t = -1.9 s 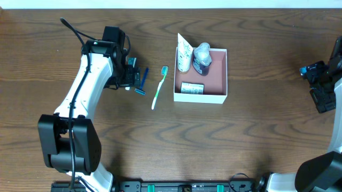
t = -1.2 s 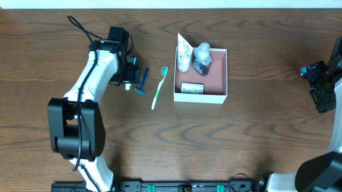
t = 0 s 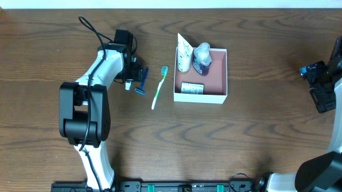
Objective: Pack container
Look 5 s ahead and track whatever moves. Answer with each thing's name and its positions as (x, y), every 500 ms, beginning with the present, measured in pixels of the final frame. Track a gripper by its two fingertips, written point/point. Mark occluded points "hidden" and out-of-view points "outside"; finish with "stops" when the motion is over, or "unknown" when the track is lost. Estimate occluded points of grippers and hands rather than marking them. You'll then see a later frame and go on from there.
robot's left gripper: (114, 77)/(137, 78) (117, 77)/(140, 78) (118, 76)/(140, 77) (117, 76)/(140, 76) (117, 75)/(140, 76) (117, 75)/(140, 75) (117, 75)/(140, 75) (117, 77)/(140, 77) (119, 77)/(140, 77) (121, 77)/(139, 77) (123, 79)/(139, 79)

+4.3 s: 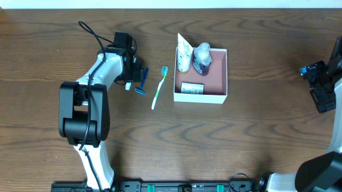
small toothpaste tube: (131, 73) (131, 73) (131, 73) (131, 73) (134, 72) (142, 69) (150, 66) (160, 65) (174, 70) (189, 75) (198, 78)
robot's left gripper: (120, 77)/(139, 77) (122, 78)/(139, 78) (125, 79)/(137, 79) (127, 77)/(135, 77) (128, 77)/(133, 77) (128, 77)/(133, 77) (126, 48)/(132, 48) (169, 54)/(175, 56) (193, 60)/(199, 62) (195, 65)/(202, 68) (187, 61)/(198, 66)

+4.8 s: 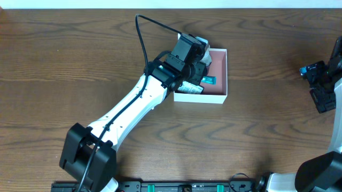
robot's left gripper: (194, 64)/(204, 68) (149, 57)/(163, 60) (130, 68)/(143, 69) (134, 77)/(145, 77) (136, 78)/(148, 79) (137, 78)/(147, 79) (138, 80)/(147, 81) (138, 81)/(147, 81) (138, 82)/(146, 82) (141, 80)/(145, 80) (142, 80)/(144, 80)

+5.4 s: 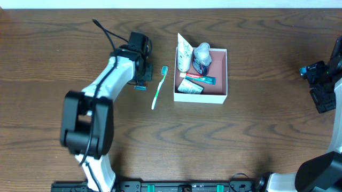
blue razor: (142, 77) hidden hidden hidden hidden (189, 77) stops
robot's left gripper: (141, 75)/(142, 75) (155, 59)/(156, 60) (196, 65)/(196, 65) (199, 72)/(204, 74) (197, 71)/(206, 75) (152, 69)/(171, 74) (135, 74)/(151, 75) (142, 84)/(156, 86) (145, 86)/(159, 88) (146, 82)/(159, 84) (147, 82)/(160, 83)

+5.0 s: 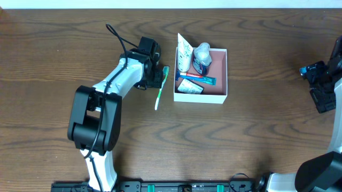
green and white toothbrush: (162, 87) (162, 87) (162, 87) (162, 87) (162, 87) (162, 87) (162, 87) (161, 87) (156, 82) (139, 57) (191, 55)
robot's left gripper: (147, 82)/(160, 83) (148, 81)/(161, 82) (150, 83)/(163, 85) (148, 86)/(161, 89) (153, 90)/(165, 93) (153, 90)/(165, 93) (152, 91)/(165, 95) (157, 92)/(160, 93) (158, 92)/(158, 92) (138, 62)/(139, 62) (190, 68)/(190, 68)

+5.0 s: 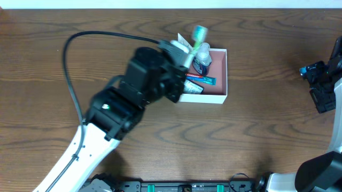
green and white toothbrush: (191, 55) (213, 70) (215, 74) (216, 77) stops
robot's left gripper: (190, 68)/(190, 68) (207, 73)/(209, 75) (205, 73)/(210, 78) (185, 72)/(206, 92) (134, 102)/(163, 123) (116, 117)/(146, 139) (113, 118)/(144, 138) (87, 130)/(121, 136) (90, 115)/(120, 115) (99, 107)/(127, 108) (102, 107)/(129, 109)

